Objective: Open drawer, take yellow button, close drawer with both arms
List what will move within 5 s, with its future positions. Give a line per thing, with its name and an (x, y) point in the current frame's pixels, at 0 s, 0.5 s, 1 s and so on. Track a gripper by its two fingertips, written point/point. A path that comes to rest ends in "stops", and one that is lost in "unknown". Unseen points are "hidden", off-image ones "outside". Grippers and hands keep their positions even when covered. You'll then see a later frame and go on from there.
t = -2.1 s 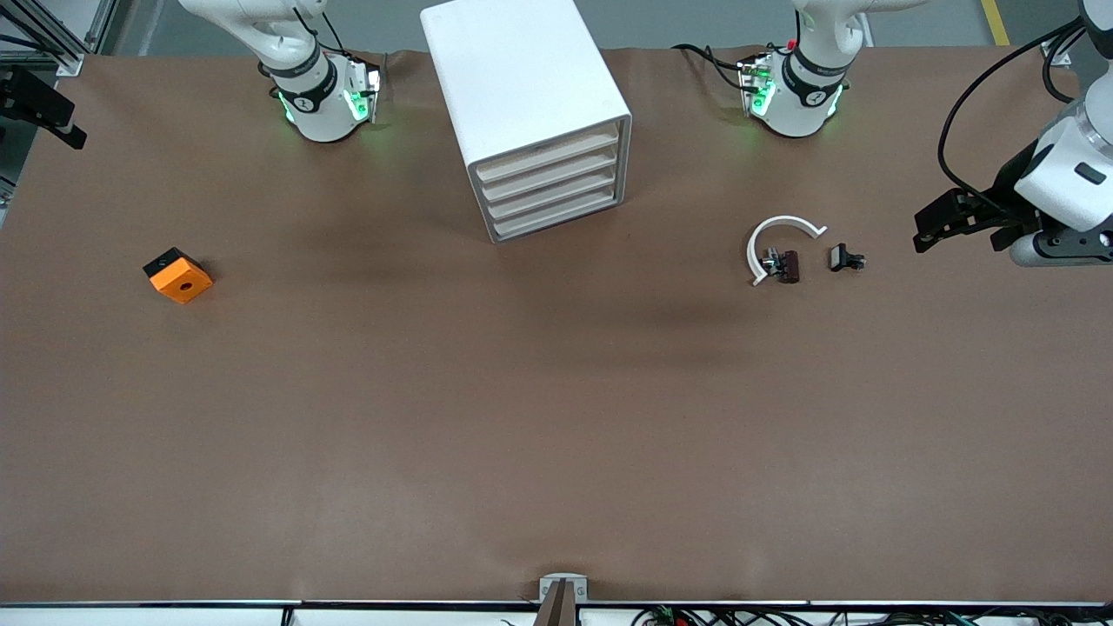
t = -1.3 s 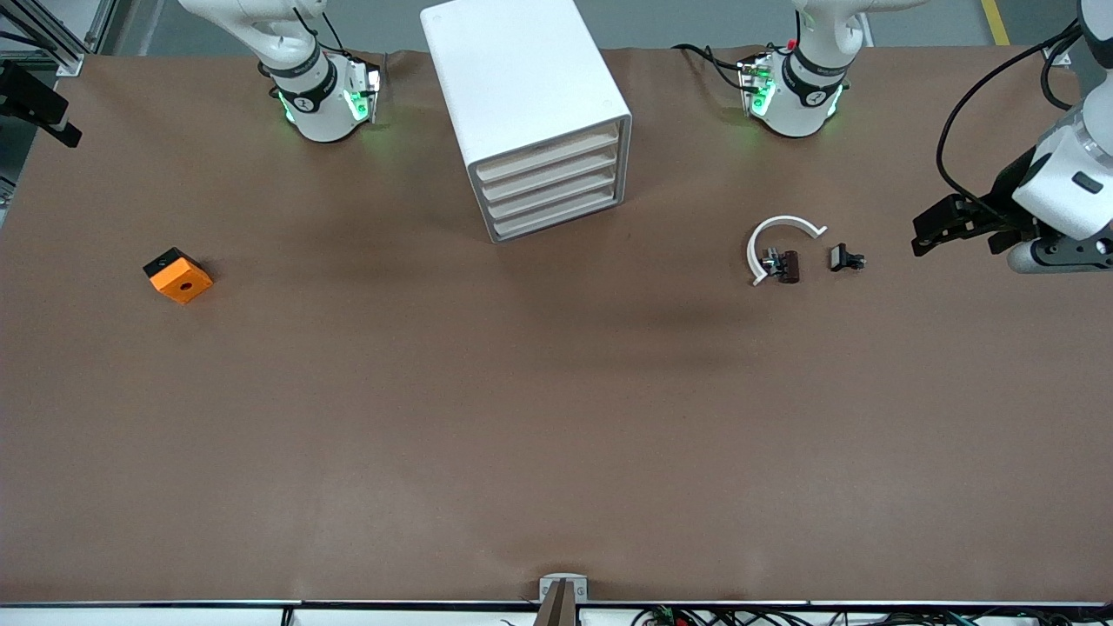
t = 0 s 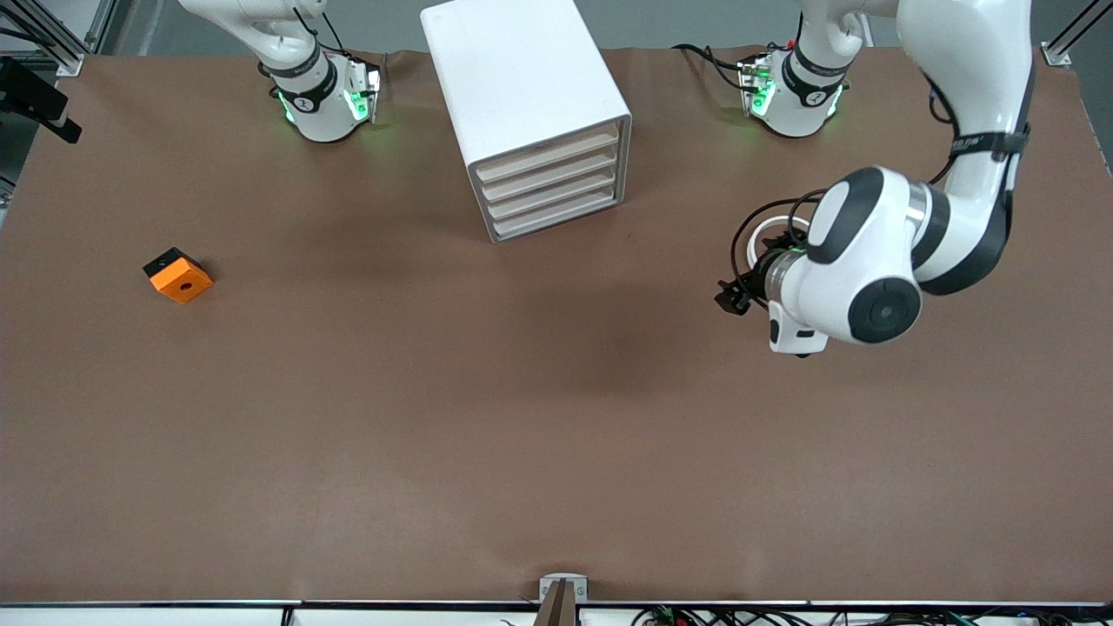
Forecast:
white drawer: (530, 94) (530, 94) (530, 94) (530, 94) (530, 94) (530, 94) (530, 94) (530, 95) (533, 103) (544, 133) (550, 149)
robot's left gripper: (722, 284)/(762, 245) (673, 282)/(697, 236) (647, 241)/(661, 199) (625, 209)/(635, 172) (607, 179)/(611, 155) (596, 163)/(599, 145) (593, 141)/(596, 128) (594, 137)/(595, 133) (596, 141)/(597, 137) (609, 162)/(609, 158) (618, 181)/(618, 177)
robot's right gripper: outside/(76, 136) (0, 130)/(76, 136) outside/(74, 136) outside/(74, 136) (13, 136)/(87, 141) (13, 134)/(87, 139) (11, 134)/(84, 139) (8, 133)/(82, 138) (6, 133)/(80, 138) (56, 180)/(124, 184) (97, 229)/(162, 233)

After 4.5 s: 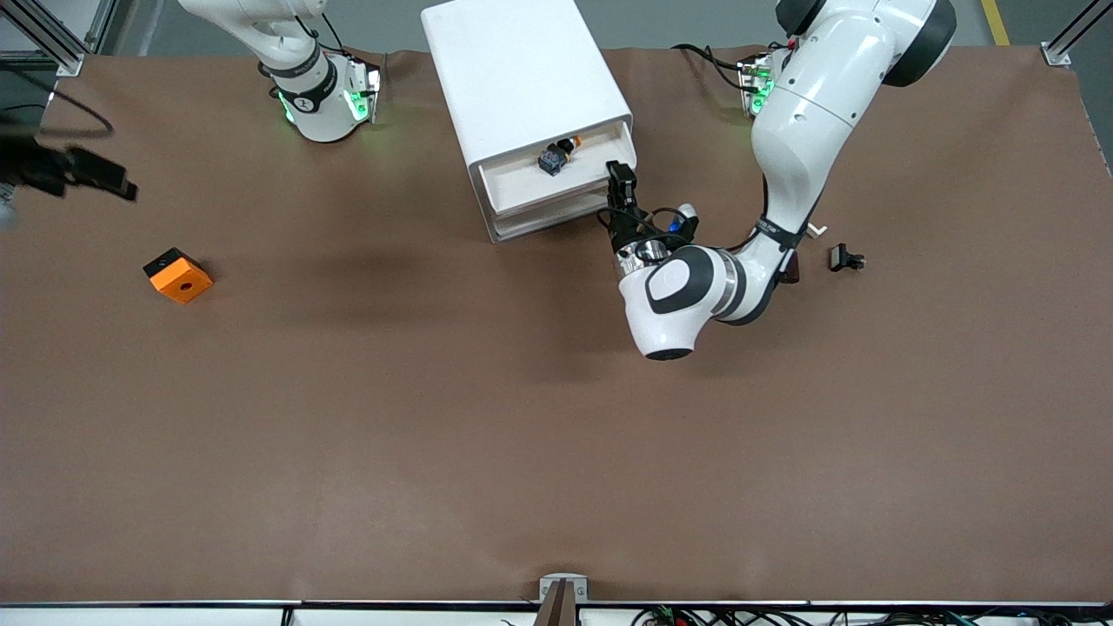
white drawer: (544, 136) (550, 150) (557, 165) (562, 177) stops
yellow button with black body: (558, 156) (564, 171) (569, 185) (574, 197) (574, 197) (574, 197) hidden hidden hidden hidden (390, 242)
robot's left gripper: (609, 164)/(610, 160) (618, 183)/(619, 179) (626, 204)/(627, 198) (625, 212)/(630, 190) (626, 224)/(634, 191) (635, 240)/(658, 200) (651, 276)/(686, 235) (661, 321)/(700, 284) (667, 343)/(709, 309) (647, 344)/(695, 319) (644, 331)/(698, 317)
robot's right gripper: (66, 190)/(133, 194) (99, 228)/(164, 233) (239, 201)/(297, 222) (440, 141)/(492, 169) (526, 141)/(571, 173) (549, 165)/(589, 196) (550, 180)/(589, 211) (551, 190)/(591, 220) (561, 201)/(580, 215) (549, 205)/(567, 219) (405, 236)/(428, 248)

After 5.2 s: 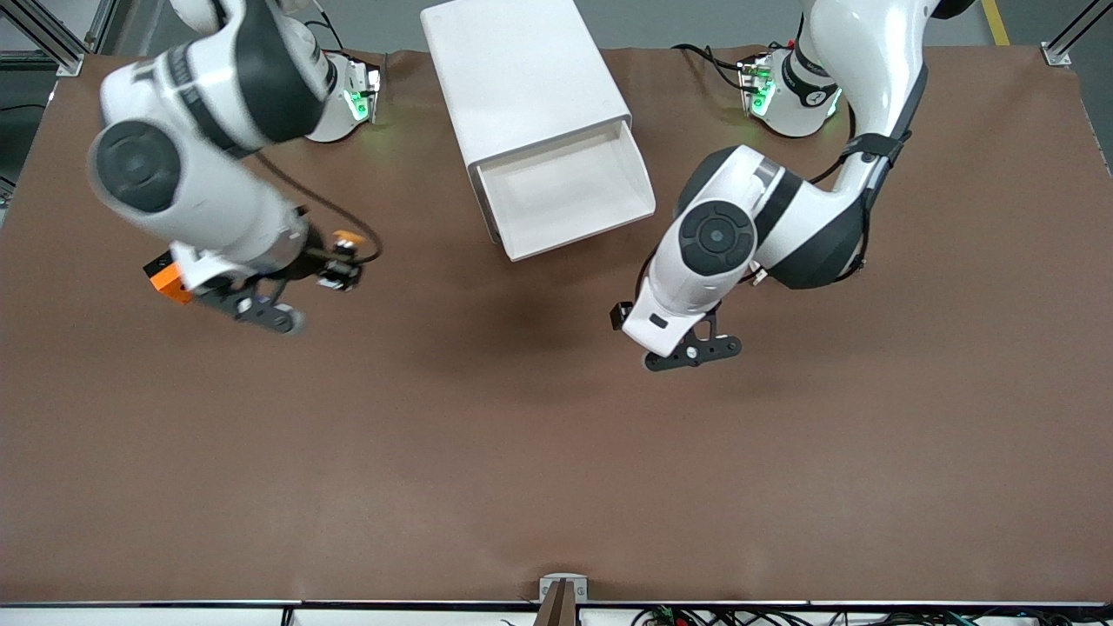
white drawer: (562, 177) (562, 177) (562, 177) (559, 171) (553, 158) (548, 142) (542, 126) (536, 110) (530, 94) stops
yellow button with black body: (343, 261) (248, 315) (226, 322) (223, 331) (230, 339) (235, 342) stops
robot's left gripper: (629, 324)/(683, 313) (597, 299)/(651, 292) (572, 274)/(624, 267) (557, 249)/(608, 242) (547, 233)/(598, 224) (538, 219)/(586, 206) (528, 200)/(575, 185) (523, 186)/(569, 169) (519, 177)/(564, 158) (519, 178)/(564, 159) (545, 227)/(592, 203)
robot's right gripper: (329, 271)/(353, 280) (237, 325)/(260, 329) (214, 336)/(235, 339) (211, 339)/(231, 343) (217, 347)/(236, 351) (223, 349)/(242, 353) (217, 354)/(255, 361) (180, 342)/(227, 347) (84, 289)/(143, 296) (16, 267)/(85, 274) (42, 256)/(112, 265)

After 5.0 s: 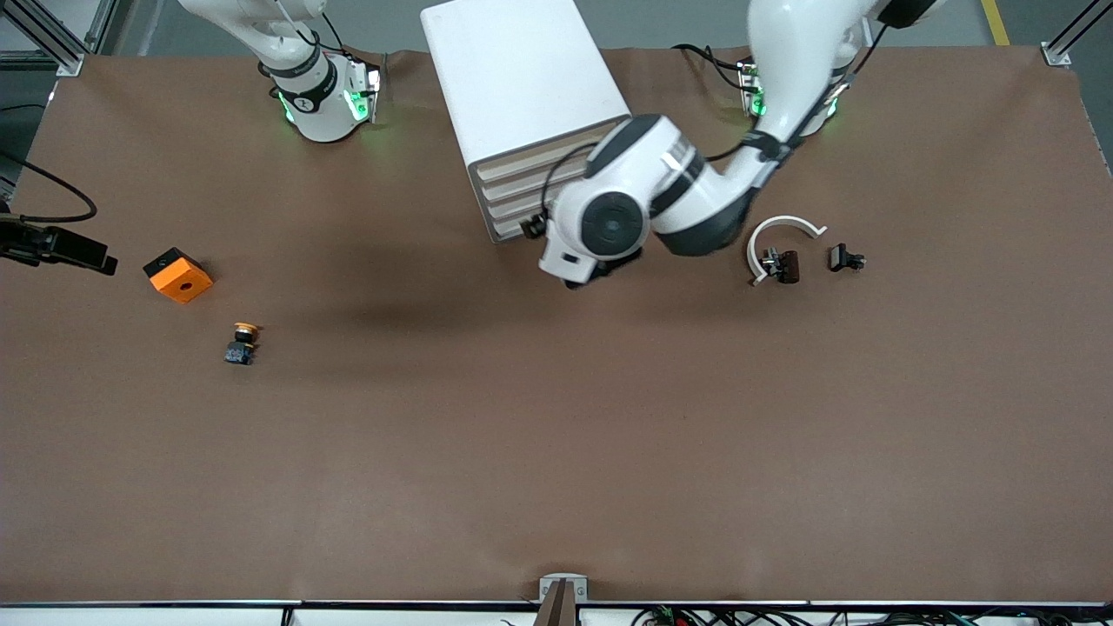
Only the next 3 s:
robot's left gripper: (539, 220)/(585, 197) (662, 245)/(716, 222) (842, 232)/(901, 222) (924, 241)/(990, 236) (930, 244)/(999, 245) (951, 234)/(1024, 234) (937, 243)/(1010, 246)
robot's right gripper: (41, 258)/(111, 266) outside/(76, 202) (10, 189)/(86, 193) (16, 174)/(90, 178) (8, 165)/(81, 171) stops

